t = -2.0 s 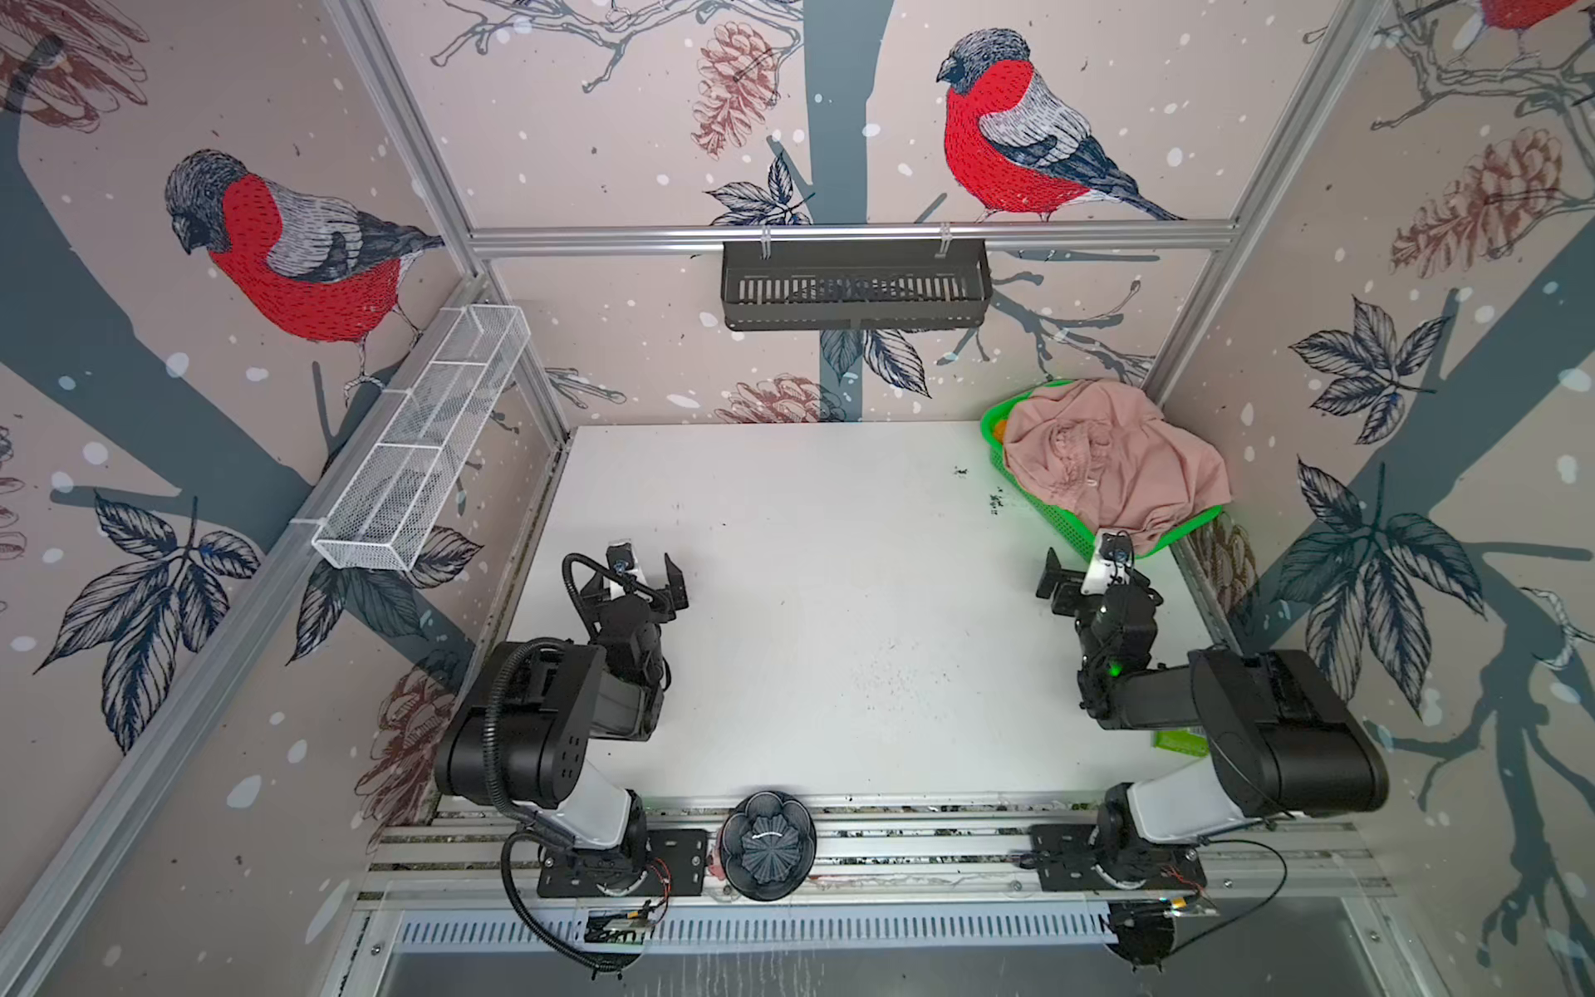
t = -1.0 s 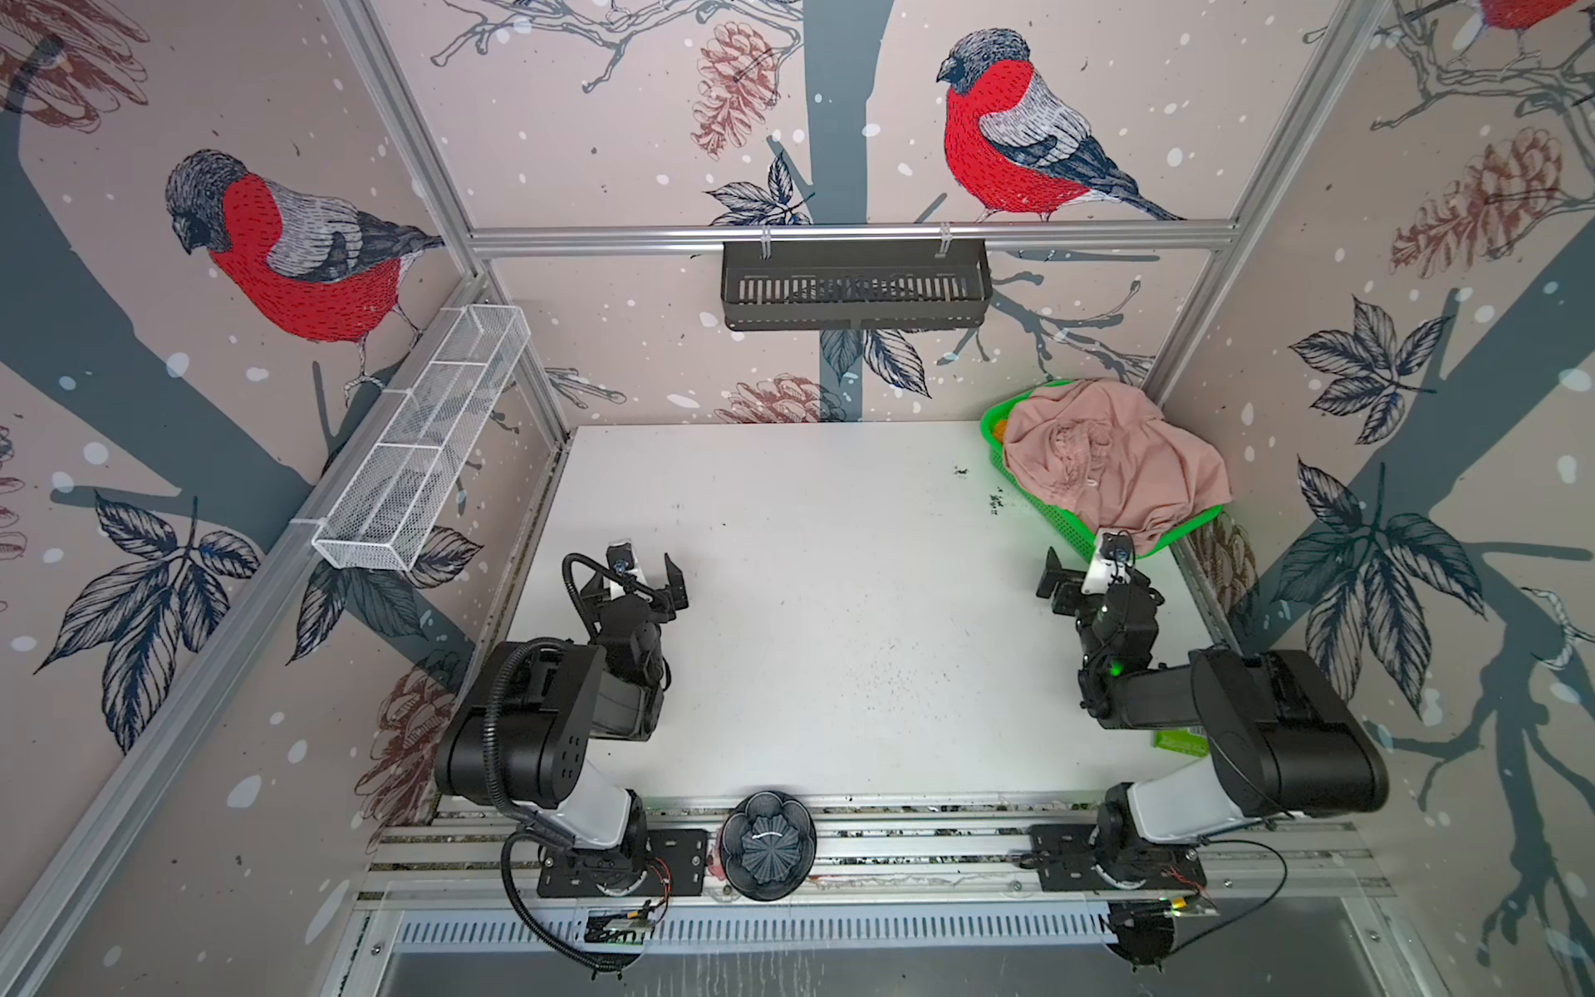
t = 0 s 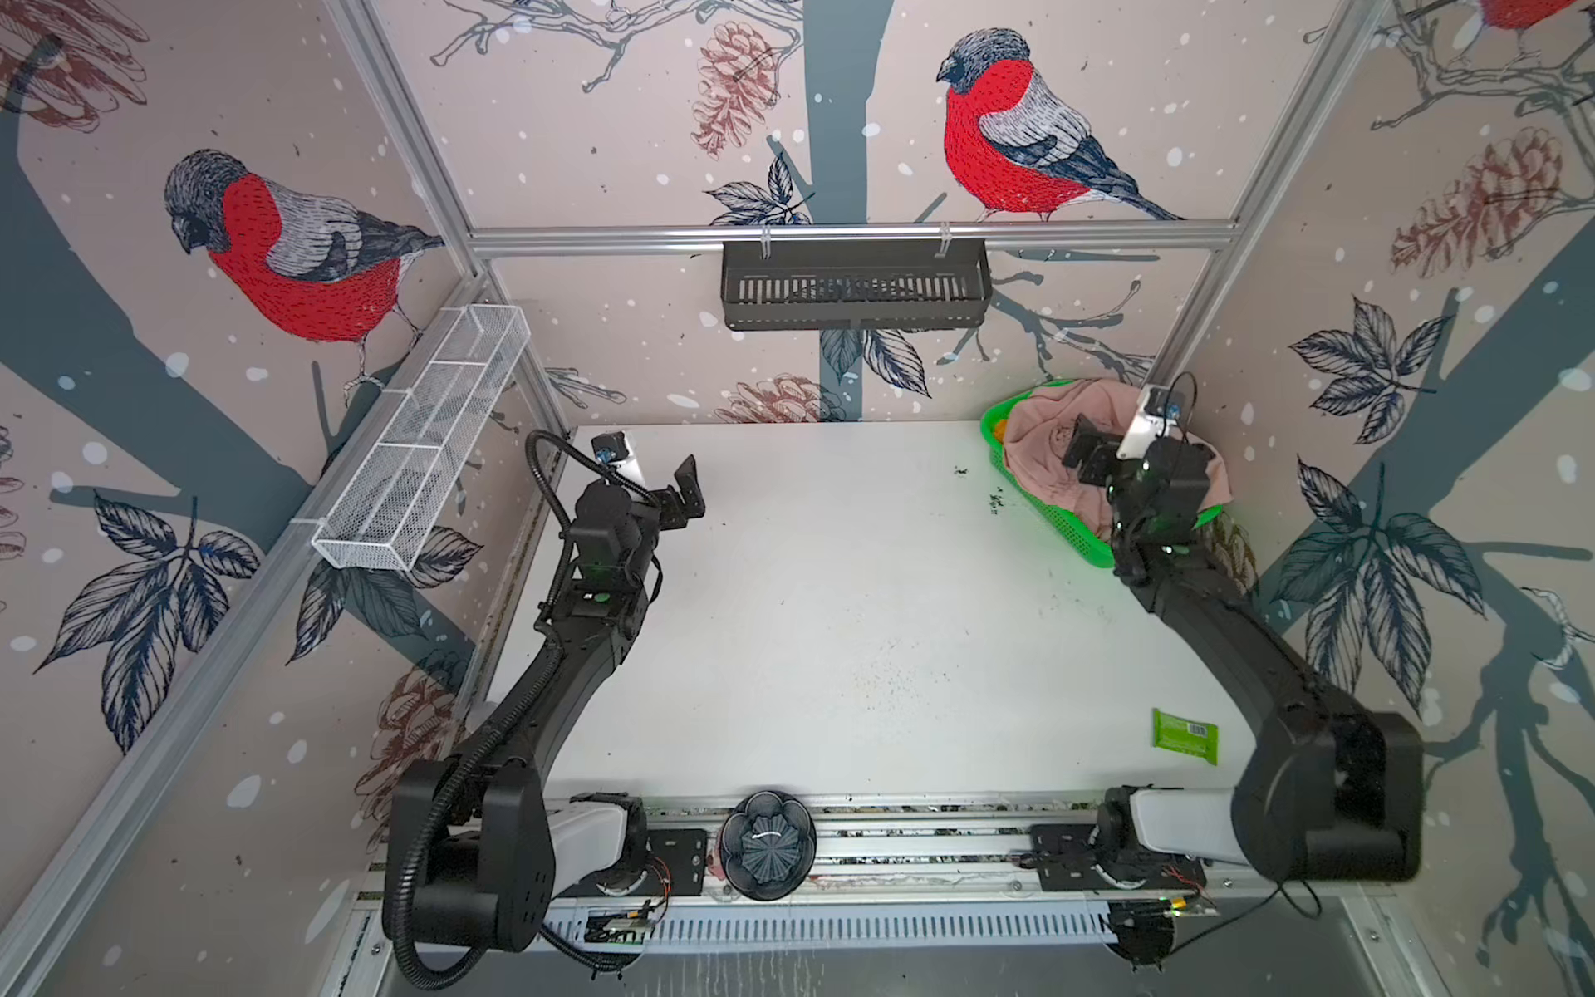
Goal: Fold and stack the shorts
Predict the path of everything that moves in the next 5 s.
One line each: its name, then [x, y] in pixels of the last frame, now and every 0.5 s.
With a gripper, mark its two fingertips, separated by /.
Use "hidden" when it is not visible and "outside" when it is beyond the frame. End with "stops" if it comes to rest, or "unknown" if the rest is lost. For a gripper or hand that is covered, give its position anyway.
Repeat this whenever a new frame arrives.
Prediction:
pink shorts: [1114, 459] [1114, 459] [1114, 459] [1095, 434] [1010, 429] [867, 492] [817, 516] stops
robot's left gripper: [627, 468]/[690, 459] [661, 482]/[719, 479] [665, 488]/[722, 485] [671, 487]/[727, 485] [683, 476]/[736, 478] [671, 465]/[729, 473] [741, 509]/[794, 531] [771, 526]/[823, 549] [823, 510]/[867, 535] [807, 517]/[832, 531] [805, 487]/[807, 487]
robot's right gripper: [1081, 420]/[1146, 431] [1060, 433]/[1112, 445] [1062, 454]/[1064, 455] [1067, 371]/[1069, 371] [1032, 253]/[1034, 252] [857, 389]/[859, 388] [781, 451]/[803, 439] [905, 485]/[931, 478] [930, 530]/[956, 526] [931, 534]/[955, 531] [910, 530]/[934, 523]

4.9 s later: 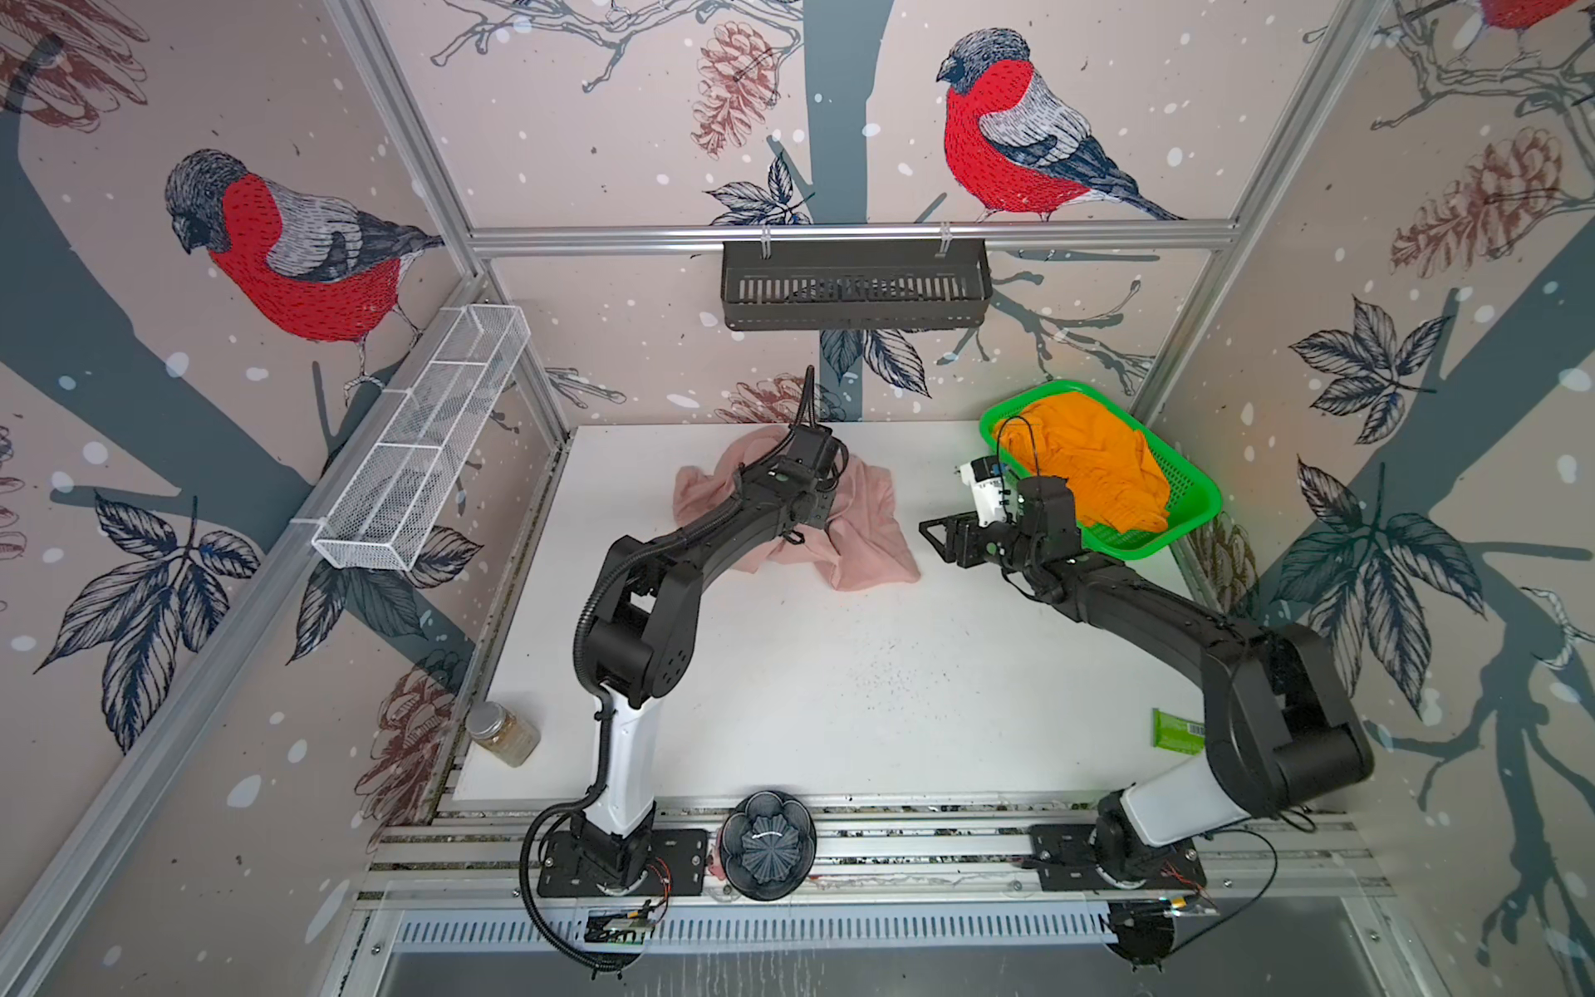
pink shorts: [805, 508] [819, 558] [829, 580] [830, 575] [830, 573] [828, 569] [835, 573] [824, 576] [815, 559] [815, 497] [819, 447]
robot's left gripper: [802, 496]/[804, 497] [819, 502]/[826, 504] [804, 510]/[855, 528] [828, 541]/[869, 572] [829, 541]/[863, 569] [845, 524]/[847, 526] [779, 481]/[783, 482] [771, 484]/[774, 486] [760, 479]/[764, 480] [741, 422]/[744, 423] [697, 341]/[701, 343]
robot's right gripper: [920, 527]/[944, 522] [836, 578]/[852, 564] [910, 613]/[923, 611] [928, 601]/[946, 602] [929, 600]/[951, 601] [913, 581]/[934, 579] [884, 561]/[904, 556] [847, 562]/[864, 554] [834, 541]/[835, 541] [902, 424]/[904, 423] [984, 342]/[987, 340]

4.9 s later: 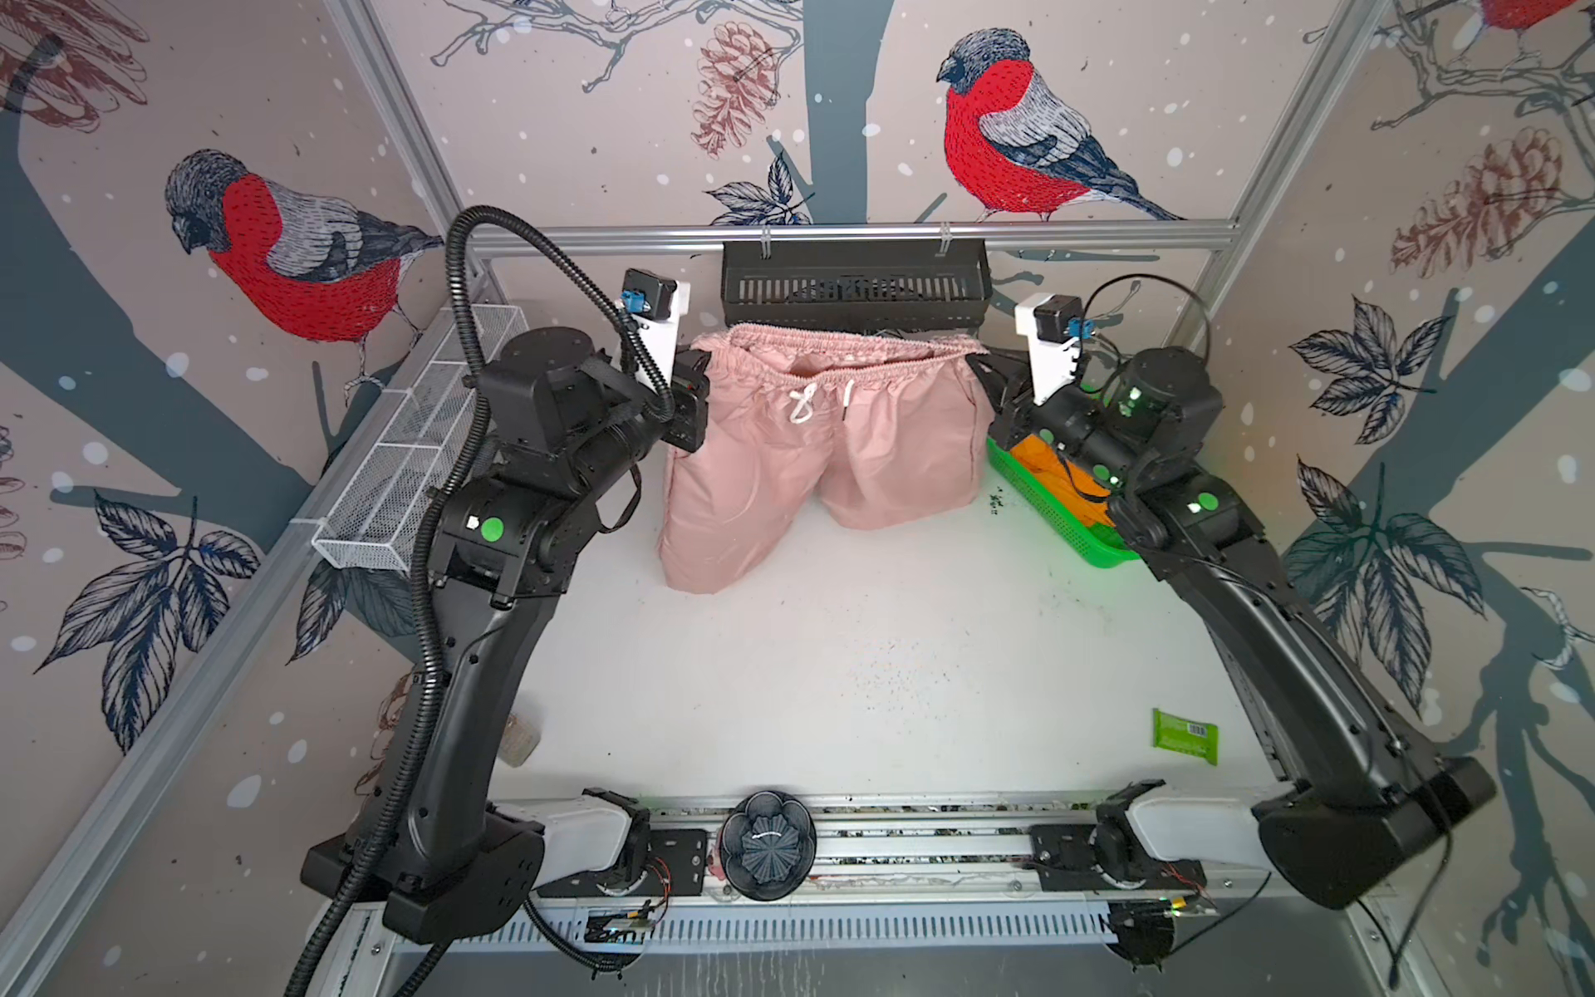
pink shorts: [817, 439] [825, 481] [827, 530] [813, 536] [824, 502] [835, 518] [822, 586] [813, 569] [808, 566] stops
robot's left gripper: [702, 348]/[707, 350] [680, 353]/[684, 355] [667, 398]/[671, 400] [706, 420]/[709, 421] [699, 372]/[702, 373] [668, 373]/[672, 374] [716, 412]/[719, 412] [710, 422]/[712, 422] [665, 410]/[716, 407] [692, 563]/[744, 548] [737, 654]/[789, 648]
robot's right gripper: [969, 353]/[972, 351] [979, 363]/[982, 361] [994, 428]/[996, 425] [941, 425]/[943, 424] [970, 384]/[973, 381] [1021, 426]/[1024, 422] [952, 412]/[955, 410] [885, 423]/[887, 422] [866, 423]/[887, 417] [879, 557]/[906, 549] [866, 601]/[894, 593]

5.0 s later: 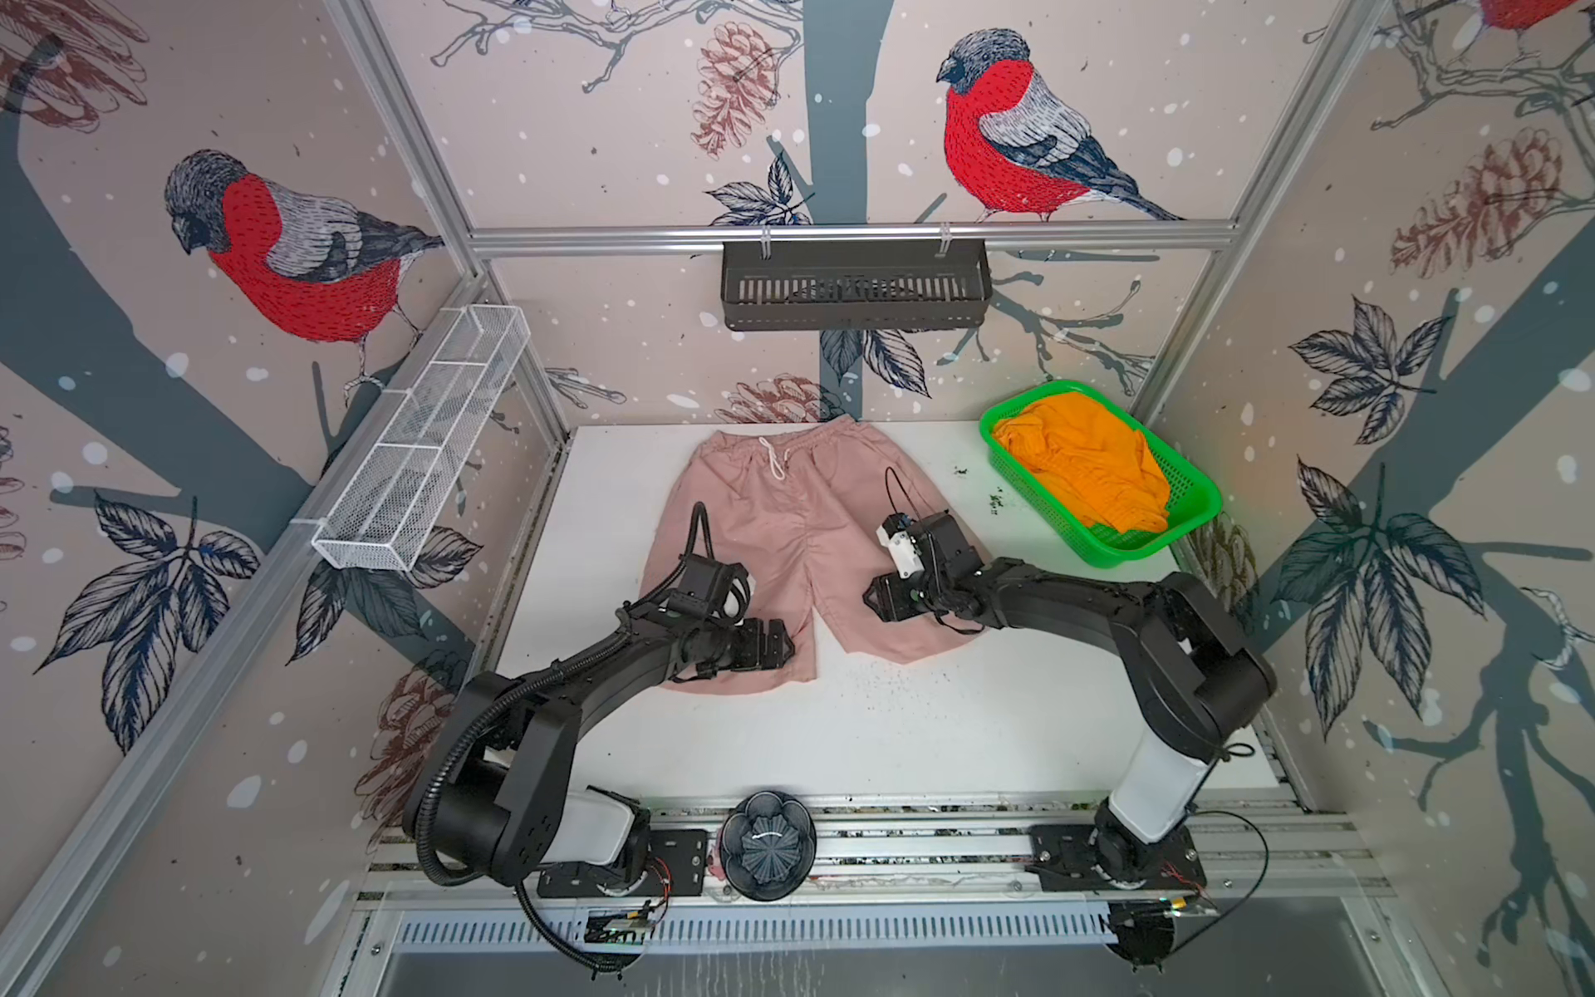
pink shorts: [805, 558] [818, 567] [824, 564] [829, 568] [840, 576] [833, 576] [811, 578] [788, 567] [800, 551] stops
robot's left gripper: [741, 656]/[793, 651] [817, 656]/[870, 660] [725, 487]/[786, 483] [761, 451]/[813, 460] [803, 451]/[845, 465] [786, 476]/[828, 482] [746, 482]/[790, 481] [687, 502]/[734, 492] [678, 532]/[726, 516] [636, 503]/[689, 479] [603, 610]/[650, 569]
robot's right gripper: [864, 599]/[892, 591] [848, 565]/[875, 555] [849, 637]/[883, 620] [863, 661]/[897, 643] [900, 671]/[936, 657] [891, 670]/[927, 658] [878, 653]/[883, 652] [911, 596]/[914, 596] [926, 527]/[939, 525] [934, 570]/[961, 569] [902, 699]/[933, 694]

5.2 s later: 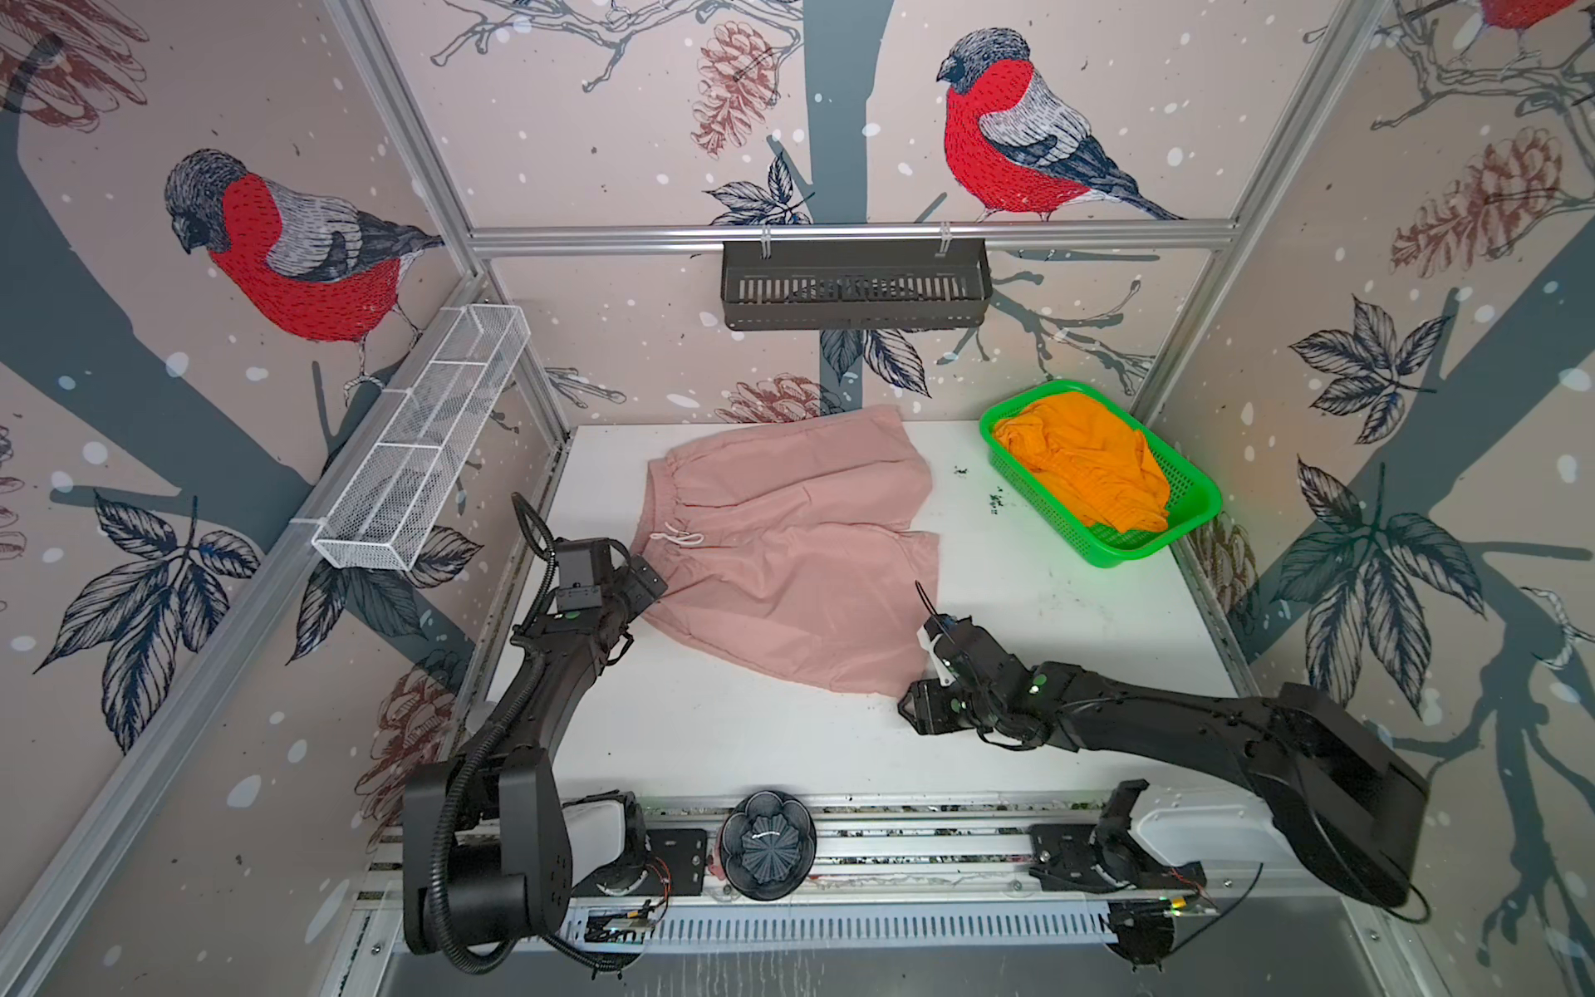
pink shorts: [793, 548] [795, 546] [800, 543] [812, 535] [808, 542] [815, 557] [820, 563] [831, 570] [825, 566] [815, 555] [812, 546]
robot's left gripper: [602, 615]/[649, 574] [605, 617]/[644, 583] [634, 607]/[638, 604] [638, 591]/[639, 589] [638, 593]/[640, 591] [639, 605]/[641, 604] [641, 622]/[643, 621] [647, 645]/[649, 644] [642, 636]/[644, 635] [632, 617]/[634, 616] [619, 611]/[621, 610]
robot's right gripper: [900, 708]/[930, 704] [922, 685]/[923, 685] [934, 677]/[935, 677] [969, 642]/[970, 642] [992, 615]/[993, 615] [1028, 571]/[1029, 571] [1017, 526]/[1018, 526] [1022, 517]/[1023, 517] [947, 447]/[947, 446] [913, 425]/[914, 424] [937, 429]/[938, 428]

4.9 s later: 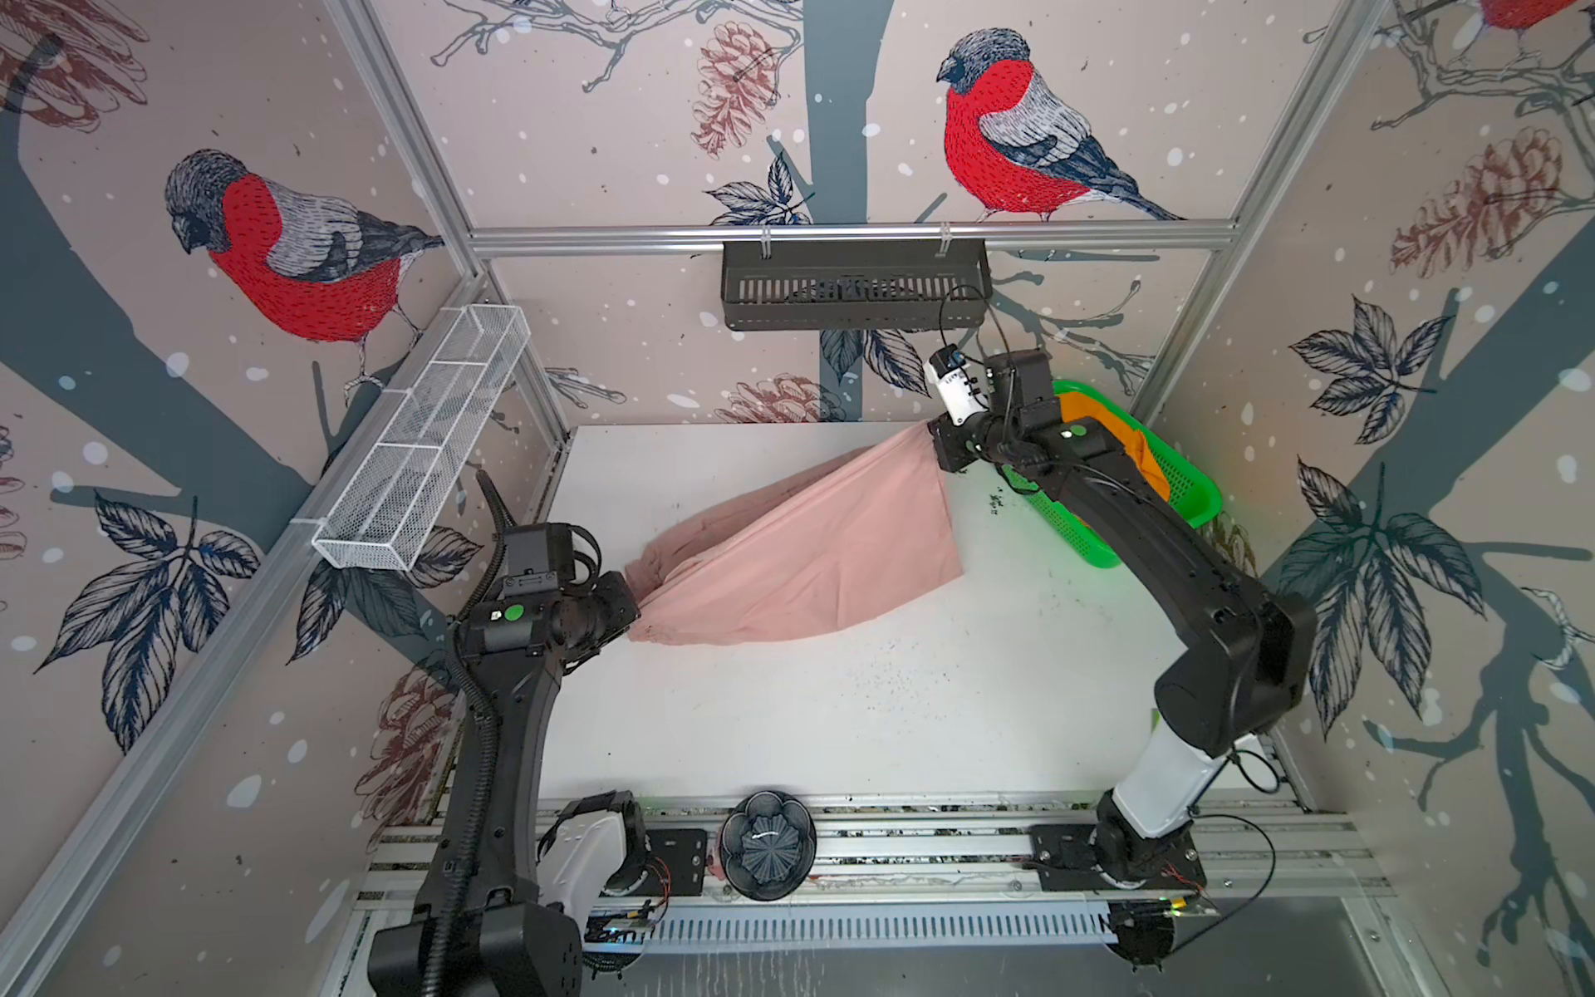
robot's left gripper: [622, 612]/[624, 611] [618, 588]/[620, 587] [616, 576]/[618, 575] [587, 564]/[636, 530] [603, 576]/[651, 541] [668, 548]/[712, 522] [653, 560]/[700, 535] [663, 583]/[709, 559] stops
robot's right gripper: [931, 427]/[932, 426] [919, 415]/[919, 414] [883, 419]/[883, 418] [865, 427]/[888, 417] [918, 497]/[945, 492] [914, 536]/[937, 531] [924, 539]/[924, 539] [960, 548]/[980, 550] [983, 617]/[1003, 622] [961, 604]/[980, 610] [957, 607]/[960, 607]

